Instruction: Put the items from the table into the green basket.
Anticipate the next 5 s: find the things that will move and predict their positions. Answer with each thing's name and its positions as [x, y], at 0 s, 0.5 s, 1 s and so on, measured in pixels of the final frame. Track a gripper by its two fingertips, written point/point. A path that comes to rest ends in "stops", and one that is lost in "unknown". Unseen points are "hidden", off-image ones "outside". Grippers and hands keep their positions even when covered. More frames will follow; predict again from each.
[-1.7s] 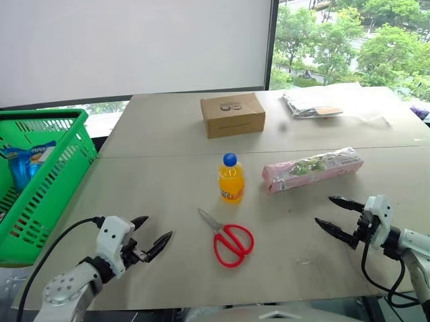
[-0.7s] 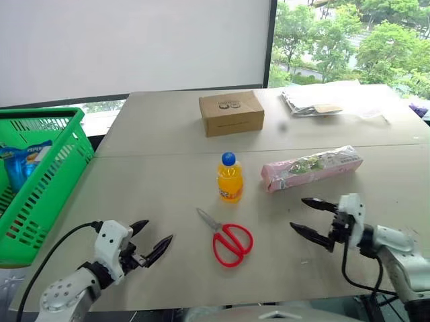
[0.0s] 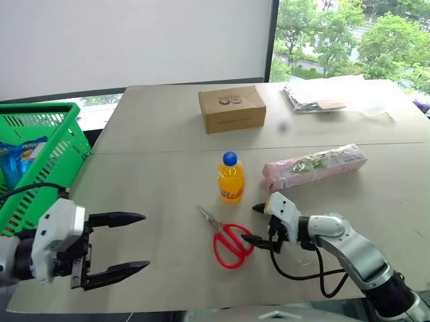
red-handled scissors: [228, 240] [229, 245] [229, 247] [225, 246] [220, 248] [221, 249] [224, 250] [222, 233] [222, 179] [243, 130] [324, 109]
orange soda bottle: [231, 178] [231, 178] [231, 177] [230, 176] [231, 175] [236, 172] [240, 170] [237, 171] [234, 174] [230, 176] [219, 177]
long pink package: [314, 168] [313, 168] [314, 166] [316, 164] [319, 162] [326, 161] [331, 162] [328, 162] [322, 164] [314, 165] [300, 163]
left gripper: [146, 217]/[150, 262] [153, 221]/[159, 265] [158, 220]/[166, 263] [161, 224]/[168, 268] [162, 240]/[168, 288] [157, 251]/[167, 301] [153, 253]/[168, 301] [157, 238]/[171, 283] [166, 214]/[178, 255] [176, 186]/[187, 222] [191, 144]/[204, 177]
right gripper: [252, 208]/[241, 235] [245, 220]/[241, 233] [243, 223]/[242, 227] [246, 215]/[242, 225] [241, 215]/[235, 237] [231, 224]/[228, 240] [228, 228]/[227, 234] [228, 213]/[226, 219] [232, 166]/[230, 172] [257, 124]/[254, 130] [338, 106]/[336, 110]

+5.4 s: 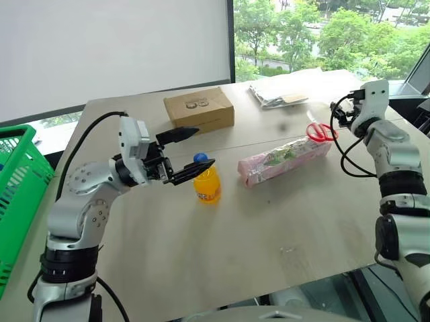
red-handled scissors: [320, 128] [339, 139] [344, 142] [341, 142] hidden [355, 146] [368, 154] [370, 157] hidden hidden [357, 149]
orange soda bottle: [206, 180] [211, 179] [216, 177] [208, 172] [173, 142] [128, 104] hidden [5, 187] hidden hidden hidden
long pink package: [284, 161] [290, 160] [294, 162] [292, 162] [293, 162] [304, 166] [317, 172] [313, 171] [301, 166] [301, 165] [308, 169]
left gripper: [200, 129]/[216, 160] [191, 149]/[207, 178] [200, 152]/[218, 177] [204, 156]/[225, 175] [169, 129]/[190, 139] [122, 95]/[146, 97] outside [59, 116]/[76, 129] [158, 122]/[176, 154] [175, 140]/[189, 173] [178, 152]/[192, 183]
right gripper: [332, 103]/[332, 111] [333, 122]/[310, 134] [298, 175]/[285, 200] [295, 167]/[281, 194] [277, 144]/[263, 172] [247, 119]/[235, 150] [229, 113]/[218, 145] [256, 127]/[248, 157] [303, 145]/[300, 171] [311, 146]/[311, 171] [313, 154]/[314, 174]

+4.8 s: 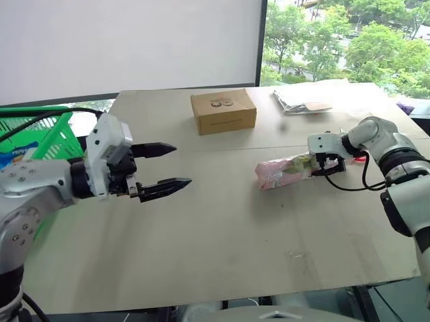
long pink package: [304, 166] [296, 156] [233, 92] [228, 103] [221, 104] [216, 104] [216, 110] [210, 104] hidden hidden [1, 151]
left gripper: [177, 148]/[192, 180] [180, 148]/[194, 177] [189, 117]/[202, 136] [199, 106]/[209, 124] [208, 109]/[220, 129] [213, 117]/[229, 135] [216, 119]/[228, 127] [212, 109]/[222, 115] outside outside outside
right gripper: [311, 150]/[312, 174] [303, 149]/[302, 164] [248, 115]/[242, 127] [229, 131]/[221, 144] [218, 133]/[210, 146] [218, 132]/[210, 144] [226, 136]/[214, 158] [226, 154]/[227, 178] [233, 137]/[234, 164] [239, 120]/[241, 150] [243, 109]/[245, 141]

